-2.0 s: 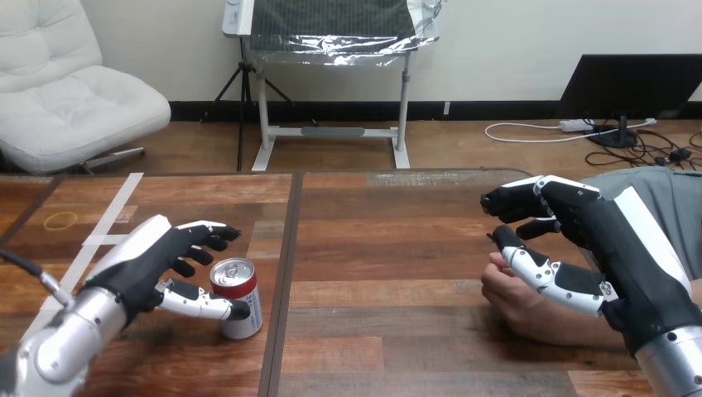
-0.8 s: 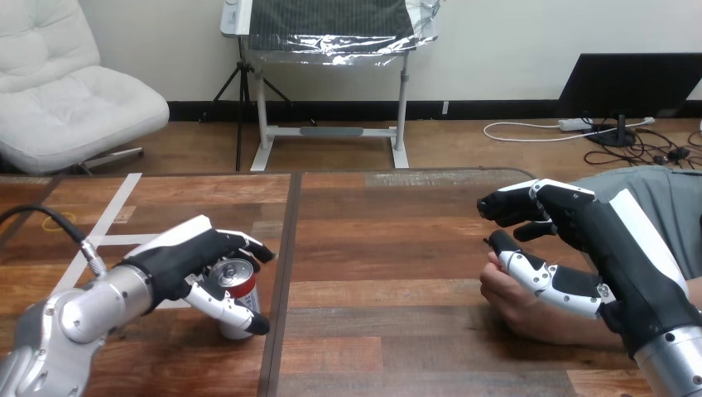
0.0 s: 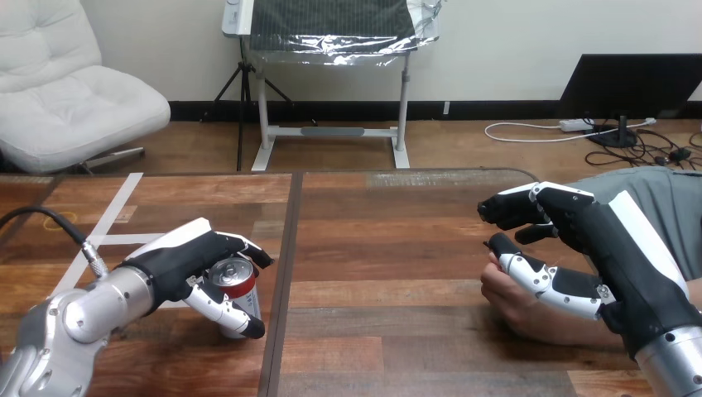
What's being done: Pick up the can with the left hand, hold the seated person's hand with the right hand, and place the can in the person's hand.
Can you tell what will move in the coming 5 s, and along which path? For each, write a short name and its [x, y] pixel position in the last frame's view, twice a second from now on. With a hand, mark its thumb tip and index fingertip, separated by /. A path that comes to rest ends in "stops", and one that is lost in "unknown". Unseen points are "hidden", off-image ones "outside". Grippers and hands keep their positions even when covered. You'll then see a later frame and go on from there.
silver and red can: [237, 298] [234, 304] [229, 308] [226, 308] [224, 309] [224, 309] [227, 308] [237, 295] [253, 275] [268, 255] [282, 231]
left robot hand: [264, 331]/[272, 262] [258, 334]/[266, 274] [253, 333]/[258, 282] [250, 332]/[252, 285] [249, 332]/[249, 286] [250, 331]/[249, 285] [254, 330]/[251, 283] [266, 316]/[260, 269] [283, 295]/[275, 248] [299, 274]/[290, 227] [313, 249]/[302, 203]

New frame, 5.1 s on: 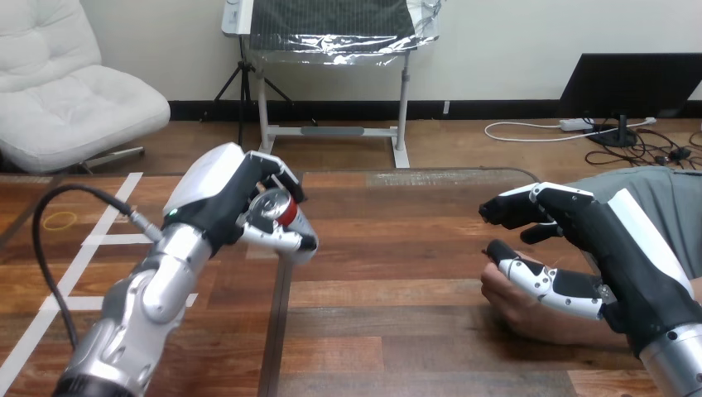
silver and red can: [285, 226] [301, 209] [317, 195] [332, 186] [347, 180] [360, 178] [367, 174] [375, 164] [381, 159] [386, 156] [393, 157]
left robot hand: [316, 243]/[304, 198] [331, 226]/[319, 181] [349, 212]/[336, 168] [365, 201]/[349, 159] [381, 195]/[364, 152] [394, 193]/[377, 150] [402, 189]/[386, 148] [410, 181]/[393, 139] [416, 176]/[400, 133] [421, 172]/[406, 128] [428, 175]/[413, 130]
right robot hand: [485, 249]/[479, 209] [486, 267]/[487, 212] [501, 308]/[501, 220] [544, 337]/[532, 236] [571, 362]/[551, 252] [607, 355]/[574, 245] [633, 354]/[595, 248] [652, 361]/[603, 259] [657, 361]/[608, 264] [659, 359]/[613, 265] [653, 362]/[608, 274]

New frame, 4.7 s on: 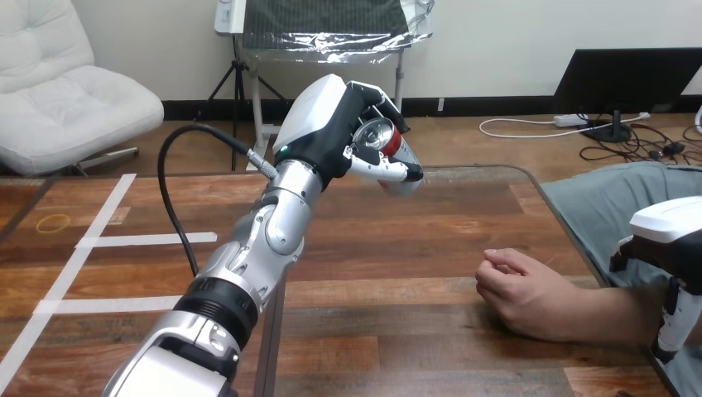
silver and red can: [387, 157] [396, 158] [403, 159] [406, 160] [406, 160] [407, 162] [408, 165] [408, 165] [410, 167] [413, 170] [416, 172]
left robot hand: [423, 174]/[408, 129] [432, 176]/[416, 131] [438, 177]/[423, 132] [441, 178]/[426, 134] [441, 178]/[426, 134] [441, 180]/[427, 136] [443, 183]/[429, 138] [443, 184]/[429, 139] [444, 186]/[430, 141] [447, 188]/[433, 144] [449, 191]/[436, 147]
right robot hand: [659, 360]/[612, 269] [650, 364]/[606, 278] [637, 370]/[597, 285] [625, 376]/[589, 287] [622, 378]/[586, 287] [622, 377]/[585, 286] [621, 375]/[585, 287] [623, 377]/[590, 289] stops
human hand: [484, 251]/[485, 267] [484, 251]/[484, 267] [484, 251]/[484, 267] [484, 251]/[484, 267] [484, 251]/[484, 267] [483, 252]/[484, 268] [483, 253]/[483, 269] [484, 254]/[483, 270] [488, 250]/[478, 270] [494, 242]/[470, 270] [499, 234]/[462, 269]

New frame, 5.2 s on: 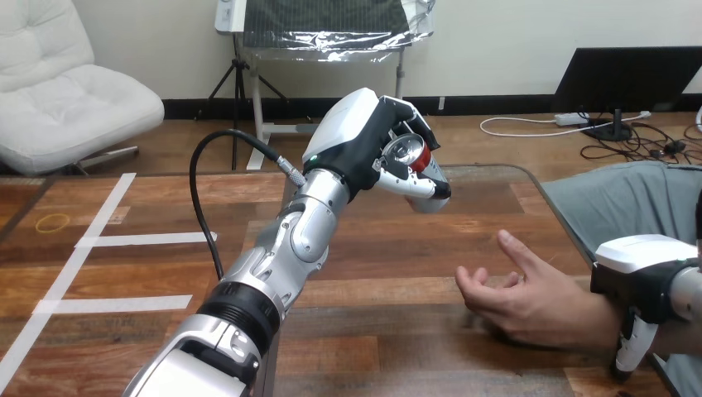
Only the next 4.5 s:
silver and red can: [417, 173] [418, 175] [421, 177] [434, 182] [456, 191] [476, 197] [477, 198] [477, 198] [477, 201] [474, 213]
left robot hand: [450, 192]/[437, 148] [452, 195]/[440, 151] [455, 197]/[443, 153] [466, 202]/[454, 157] [487, 211]/[477, 165] [510, 220]/[497, 169] [511, 221]/[498, 169] [512, 222]/[499, 170] [512, 226]/[499, 172] [507, 240]/[496, 183]
right robot hand: [619, 375]/[595, 291] [616, 365]/[595, 279] [613, 353]/[593, 265] [609, 342]/[590, 252] [604, 332]/[587, 239] [601, 319]/[582, 227] [600, 321]/[582, 228] [599, 322]/[581, 228] [600, 323]/[582, 230] [604, 319]/[582, 241]
human hand: [501, 231]/[458, 269] [511, 214]/[445, 262] [513, 196]/[432, 250] [509, 182]/[427, 238] [507, 167]/[424, 223] [497, 157]/[443, 217] [499, 157]/[444, 218] [500, 158]/[445, 218] [499, 161]/[445, 220] [493, 177]/[443, 229]

